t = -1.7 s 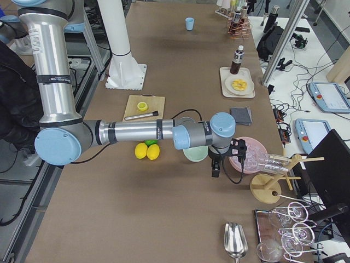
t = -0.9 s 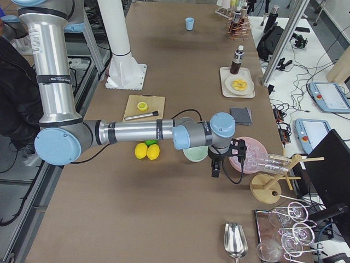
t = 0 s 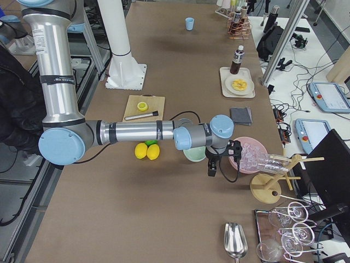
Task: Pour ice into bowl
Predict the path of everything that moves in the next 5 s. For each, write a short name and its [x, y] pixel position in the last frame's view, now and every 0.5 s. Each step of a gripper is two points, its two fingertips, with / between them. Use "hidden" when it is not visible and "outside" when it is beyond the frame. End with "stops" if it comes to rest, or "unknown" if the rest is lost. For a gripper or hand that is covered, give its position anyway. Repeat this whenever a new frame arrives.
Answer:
light green bowl: [195, 150] [195, 150] [195, 150] [195, 150] [195, 150] [195, 150] [195, 150] [195, 150] [199, 143] [202, 136] [205, 122]
robot's left gripper: outside outside outside [195, 1]/[201, 6] [195, 6]/[202, 10] [192, 8]/[200, 12] [191, 11]/[199, 15] [188, 13]/[197, 17] [183, 17]/[192, 21] [182, 23]/[190, 26] [181, 23]/[189, 26]
robot's right gripper: [210, 156]/[210, 173] [206, 151]/[207, 168] [204, 147]/[206, 162] [205, 149]/[208, 164] [206, 151]/[208, 165] [203, 153]/[205, 166] [201, 156]/[203, 166] [200, 157]/[201, 163] [200, 158]/[200, 158] [202, 151]/[202, 152] [207, 131]/[207, 132]

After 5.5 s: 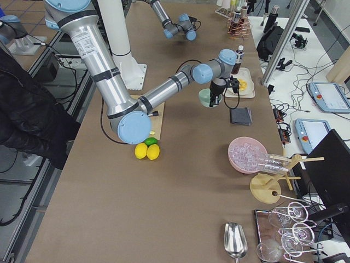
light green bowl: [209, 98] [208, 84] [206, 71] [200, 65] [194, 61] [192, 67] [192, 68] stops
light blue cup: hidden hidden hidden hidden hidden hidden hidden [202, 20] [200, 24] [198, 28] [192, 39]
robot's left gripper: [181, 23]/[190, 25] [182, 22]/[191, 24] [183, 21]/[191, 23] [183, 21]/[191, 23] [186, 21]/[192, 22] [192, 17]/[199, 19] [196, 17]/[203, 19] [198, 17]/[205, 19] [198, 17]/[205, 19] [195, 24]/[203, 26] [185, 37]/[193, 40]
robot's right gripper: [211, 106]/[211, 106] [211, 88]/[211, 89] [206, 76]/[206, 77] [199, 67]/[198, 67] [193, 67]/[193, 67] [191, 73]/[191, 73] [191, 76]/[191, 77] [194, 74]/[194, 75] [204, 67]/[204, 73] [214, 76]/[216, 82] [216, 93]/[218, 103]

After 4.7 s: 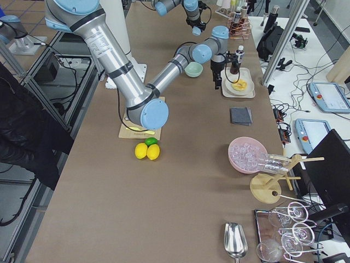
light blue cup: [197, 30] [188, 44] [181, 57] [183, 65] [187, 66] [191, 68] [193, 68] [193, 68] [193, 67] [193, 64] [193, 61]
robot's left gripper: [192, 29]/[200, 32] [181, 42]/[189, 45] [178, 55]/[186, 58] [180, 63]/[188, 66] [184, 68]/[193, 68] [189, 69]/[197, 68] [190, 71]/[199, 68] [190, 73]/[198, 69] [190, 71]/[197, 66] [188, 69]/[195, 62] [192, 67]/[198, 60]
robot's right gripper: [215, 83]/[217, 90] [217, 100]/[219, 112] [220, 126]/[223, 140] [223, 148]/[226, 164] [222, 155]/[224, 173] [215, 157]/[214, 176] [208, 162]/[206, 180] [207, 162]/[205, 181] [208, 161]/[206, 180] [210, 160]/[208, 178] [211, 159]/[209, 177]

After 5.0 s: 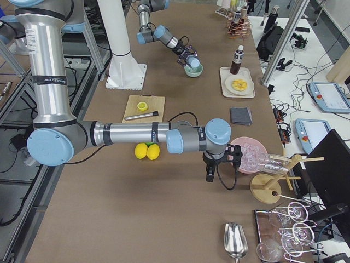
light blue cup: [193, 62] [196, 52] [200, 42] [202, 35] hidden hidden hidden hidden hidden hidden hidden
robot's left gripper: [192, 67]/[198, 60] [196, 63]/[203, 55] [198, 48]/[206, 44] [197, 29]/[205, 28] [194, 14]/[202, 15] [190, 8]/[197, 9] [189, 11]/[196, 13] [189, 13]/[196, 15] [189, 14]/[196, 16] [188, 15]/[197, 18] [190, 16]/[199, 19]
robot's right gripper: [211, 159]/[209, 178] [212, 157]/[211, 175] [215, 151]/[213, 169] [215, 136]/[211, 152] [213, 119]/[209, 133] [210, 102]/[206, 114] [205, 83]/[202, 94] [201, 70]/[199, 79] [195, 62]/[194, 70] [191, 66]/[190, 73] [192, 70]/[191, 77]

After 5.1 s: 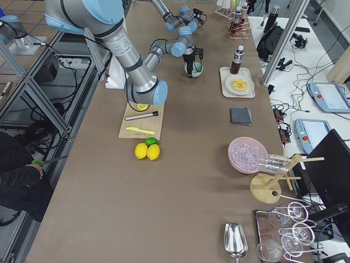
light green bowl: [193, 70] [193, 70] [193, 69] [193, 69] [200, 72] [202, 88] [201, 109] [200, 127] [199, 145] [200, 157] [200, 168]
robot's left gripper: [190, 16]/[199, 19] [193, 11]/[201, 16] [200, 2]/[208, 9] outside outside outside outside outside stops
robot's right gripper: [192, 70]/[191, 77] [192, 73]/[191, 80] [192, 76]/[192, 77] [193, 75]/[192, 75] [200, 77]/[200, 78] [205, 93]/[205, 93] [204, 116]/[205, 117] [202, 136]/[202, 137] [202, 155]/[202, 156] [203, 173]/[203, 174] [203, 183]/[203, 184]

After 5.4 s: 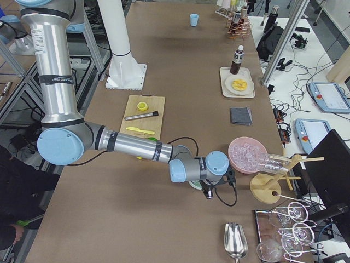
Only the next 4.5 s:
light green bowl: [201, 177] [199, 181] [198, 182] stops
robot's right gripper: [203, 188]/[204, 189] [202, 192]/[202, 193] [202, 190]/[203, 195] [204, 184]/[206, 193] [212, 172]/[214, 187] [222, 152]/[223, 167] [224, 136]/[224, 153] [222, 138]/[222, 155] [215, 153]/[216, 170] [209, 159]/[210, 177]

